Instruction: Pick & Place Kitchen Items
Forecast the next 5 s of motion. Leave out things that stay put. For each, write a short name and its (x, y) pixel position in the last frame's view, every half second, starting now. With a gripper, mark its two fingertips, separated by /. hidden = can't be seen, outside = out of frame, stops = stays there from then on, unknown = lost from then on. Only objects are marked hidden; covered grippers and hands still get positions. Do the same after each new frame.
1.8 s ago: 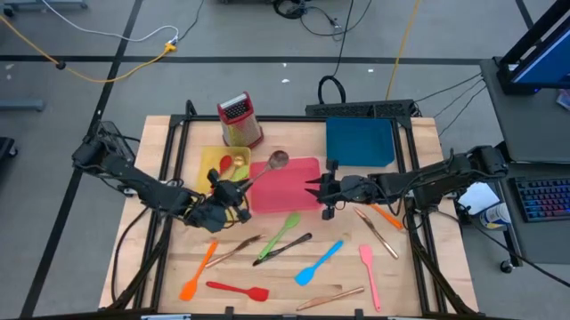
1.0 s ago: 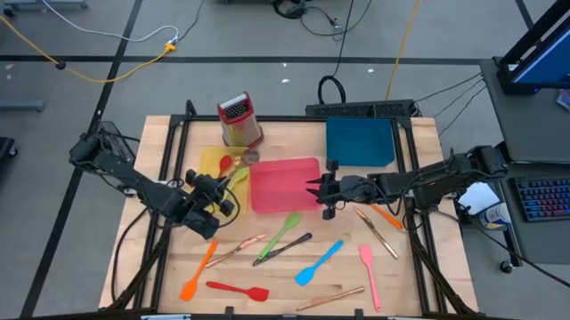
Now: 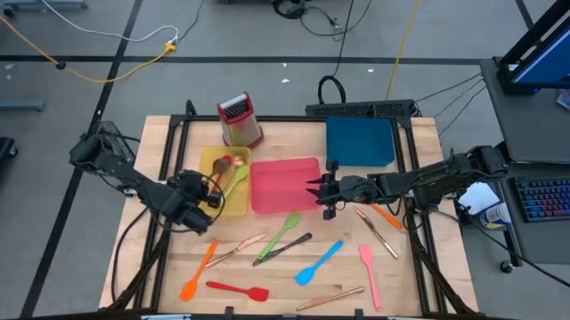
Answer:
robot's left gripper: (203, 181)/(206, 182) (209, 184)/(213, 185) (213, 187)/(217, 189) (215, 186)/(223, 190) (215, 197)/(224, 202) (202, 191)/(211, 197) (206, 185)/(215, 191) (232, 179)/(240, 187) (246, 205)/(252, 215) (243, 226)/(247, 236) (237, 240)/(241, 252)

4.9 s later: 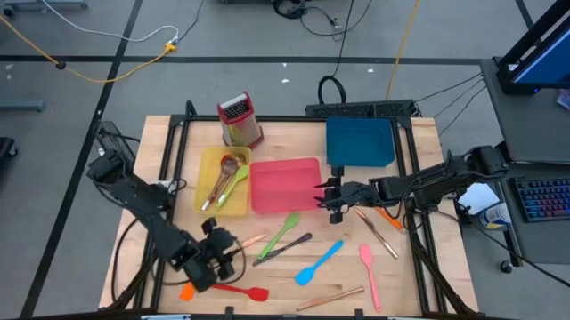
copper knife: (236, 251) (236, 251) (236, 251) (242, 245) (247, 239) (253, 235) (256, 236) (259, 237) stops
robot's left gripper: (238, 239)/(242, 250) (234, 245)/(239, 256) (230, 249)/(233, 254) (236, 248)/(239, 252) (243, 246)/(243, 246) (256, 231)/(256, 231) (260, 230)/(262, 234) (257, 233)/(260, 240) (247, 237)/(250, 243) (248, 240)/(249, 242) (252, 241)/(252, 241)
robot's right gripper: (314, 196)/(314, 187) (312, 196)/(312, 186) (312, 196)/(312, 186) (310, 201)/(309, 192) (309, 202)/(309, 193) (309, 202)/(309, 193) (309, 202)/(309, 193) (309, 202)/(309, 193) (308, 201)/(308, 192) (307, 201)/(307, 191) (307, 215)/(305, 205)

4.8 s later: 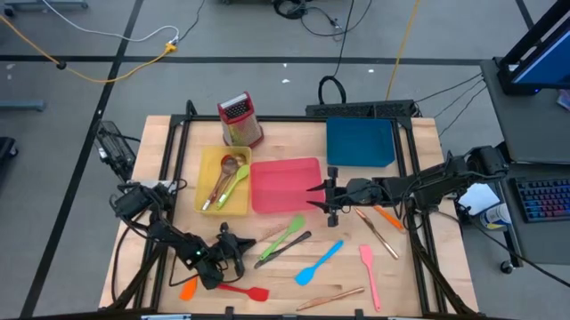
copper knife: (260, 239) (263, 239) (264, 239) (265, 239) (265, 238) (267, 236) (269, 234) (275, 223) (281, 199) (284, 186) (287, 186)
robot's left gripper: (251, 241)/(251, 241) (253, 241)/(254, 244) (252, 239)/(255, 247) (253, 240)/(254, 243) (258, 239)/(259, 242) (261, 239)/(262, 242) (263, 239)/(264, 242) (269, 226)/(270, 229) (274, 197)/(275, 201) (274, 184)/(274, 187) (280, 184)/(281, 187)
robot's right gripper: (306, 200)/(306, 191) (302, 222)/(300, 213) (297, 224)/(294, 215) (296, 226)/(293, 217) (290, 233)/(286, 224) (290, 233)/(287, 224) (290, 231)/(286, 223) (299, 209)/(297, 199) (317, 197)/(316, 188) stops

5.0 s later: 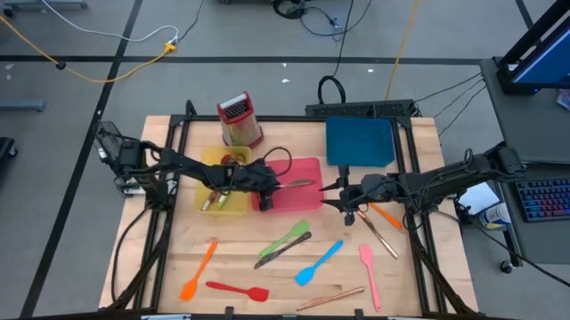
copper knife: (375, 232) (375, 232) (375, 232) (375, 232) (375, 232) (375, 232) (375, 231) (375, 230) (370, 231) (358, 222) (357, 222)
robot's left gripper: (280, 184)/(281, 187) (276, 181)/(277, 184) (276, 180)/(277, 185) (283, 173)/(284, 179) (284, 167)/(285, 174) (288, 163)/(289, 169) (290, 160)/(292, 166) (290, 160)/(291, 166) (290, 160)/(291, 166) (290, 163)/(292, 169) (291, 170)/(292, 176)
robot's right gripper: (320, 200)/(319, 190) (320, 200)/(319, 190) (320, 200)/(319, 190) (324, 202)/(324, 193) (332, 212)/(333, 203) (358, 234)/(361, 226) (379, 239)/(384, 232) (379, 237)/(383, 230) (376, 232)/(377, 231) (363, 227)/(364, 226) (365, 229)/(368, 223)

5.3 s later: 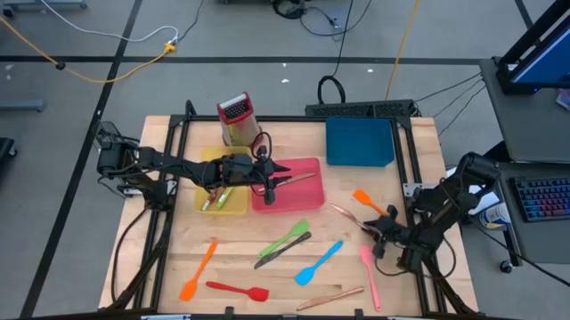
copper knife: (357, 222) (357, 222) (355, 220) (354, 216) (353, 212) (352, 206) (352, 196) (343, 190) (327, 189) (312, 189) (303, 191)
robot's left gripper: (291, 170)/(292, 176) (291, 170)/(292, 176) (291, 170)/(292, 176) (291, 169)/(292, 176) (291, 169)/(292, 176) (291, 169)/(292, 176) (291, 169)/(292, 176) (291, 169)/(292, 176) (291, 169)/(292, 176) (288, 159)/(291, 166) (284, 152)/(287, 158)
robot's right gripper: (365, 227)/(367, 223) (364, 221)/(365, 216) (363, 212)/(363, 211) (359, 213)/(359, 211) (356, 213)/(357, 212) (355, 206)/(355, 205) (357, 194)/(357, 193) (353, 187)/(354, 185) (337, 187)/(338, 186) (311, 189)/(311, 187) (296, 191)/(296, 189)

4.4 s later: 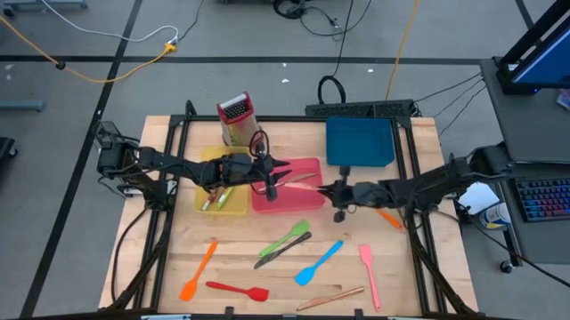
copper knife: (313, 188) (305, 191) (296, 193) (290, 193) (291, 195) (290, 199) stops
robot's left gripper: (290, 163)/(292, 170) (284, 151)/(287, 157) (284, 152)/(287, 158) (283, 153)/(286, 159) (283, 153)/(286, 159) (283, 153)/(286, 159) (283, 153)/(286, 159) (288, 166)/(290, 172) (288, 184)/(290, 191) (286, 192)/(288, 199) (287, 183)/(290, 190)
robot's right gripper: (317, 189)/(317, 187) (299, 191)/(298, 189) (290, 194)/(290, 192) (291, 192)/(291, 190) (294, 199)/(294, 196) (294, 200)/(294, 195) (292, 198)/(292, 191) (297, 195)/(297, 187) (302, 211)/(300, 203) (310, 234)/(306, 224) (309, 243)/(306, 233)

